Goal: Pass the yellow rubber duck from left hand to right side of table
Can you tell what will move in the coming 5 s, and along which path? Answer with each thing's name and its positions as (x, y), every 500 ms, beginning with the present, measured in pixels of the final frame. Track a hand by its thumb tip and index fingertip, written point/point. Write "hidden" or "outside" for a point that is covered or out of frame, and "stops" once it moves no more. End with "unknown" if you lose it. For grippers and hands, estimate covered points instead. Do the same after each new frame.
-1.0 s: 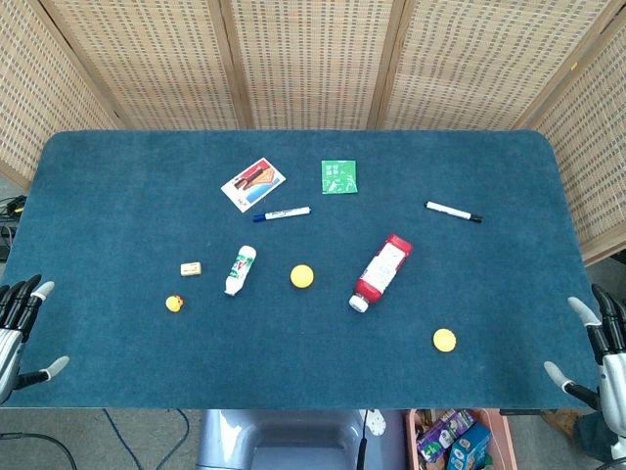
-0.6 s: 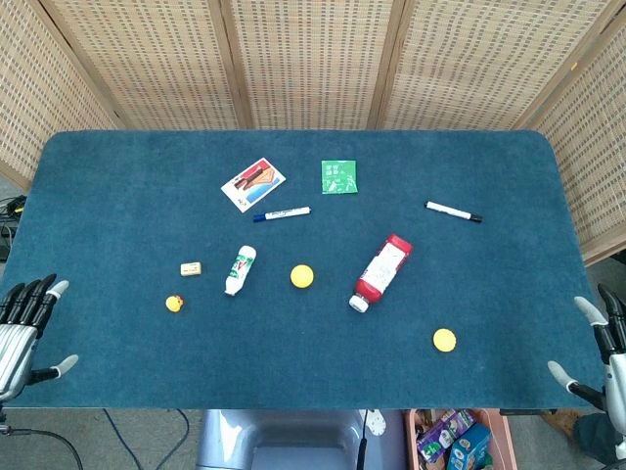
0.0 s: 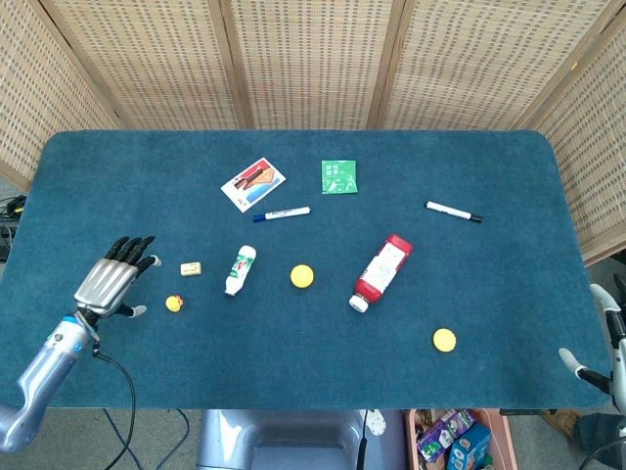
yellow rubber duck: (174, 304) (174, 304) (174, 304) (176, 300) (197, 290) (294, 333) hidden hidden (327, 347) stops
left hand: (145, 308)/(158, 262) (159, 310)/(170, 280) (169, 310)/(178, 287) (174, 308)/(181, 292) (195, 299)/(202, 282) (286, 339)/(308, 328) (321, 351)/(341, 346) (323, 352)/(371, 344) (270, 302)/(322, 260) (90, 292)/(67, 217) (79, 305)/(57, 230)
right hand: (560, 351)/(592, 286) (564, 345)/(596, 281) (563, 344)/(595, 280) (565, 343)/(597, 278) (565, 342)/(597, 277) (573, 339)/(608, 274) (580, 334)/(618, 270) (583, 335)/(621, 272) (573, 340)/(606, 275) (511, 348)/(511, 282) (405, 359)/(352, 301)

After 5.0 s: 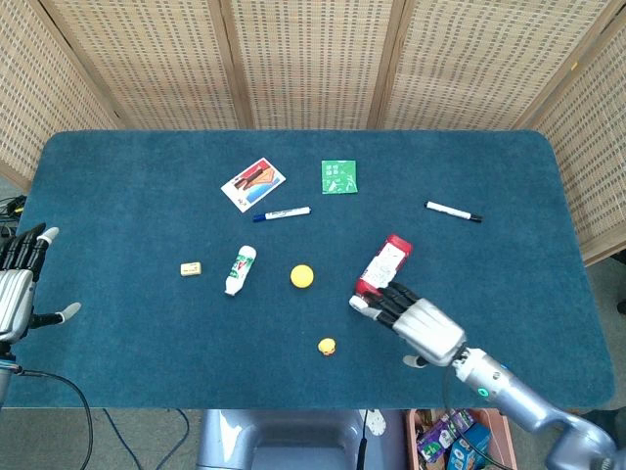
yellow rubber duck: (327, 347) (327, 347) (327, 347) (327, 347) (328, 348) (330, 340) (413, 320) (433, 335) (439, 339) (445, 340) (445, 340)
left hand: (79, 305)/(57, 230) (76, 304)/(53, 229) (79, 306)/(57, 230) (80, 307)/(58, 231) (80, 308)/(60, 232) (83, 309)/(64, 233) (88, 312)/(72, 237) (92, 314)/(78, 239) stops
right hand: (405, 359)/(352, 301) (347, 369)/(310, 340) (340, 358)/(313, 336) (336, 356)/(315, 341) (335, 355)/(317, 341) (338, 348)/(320, 333) (420, 329)/(406, 310) (439, 344)/(427, 326) (445, 349)/(433, 330) (448, 350)/(431, 324) (459, 351)/(440, 312)

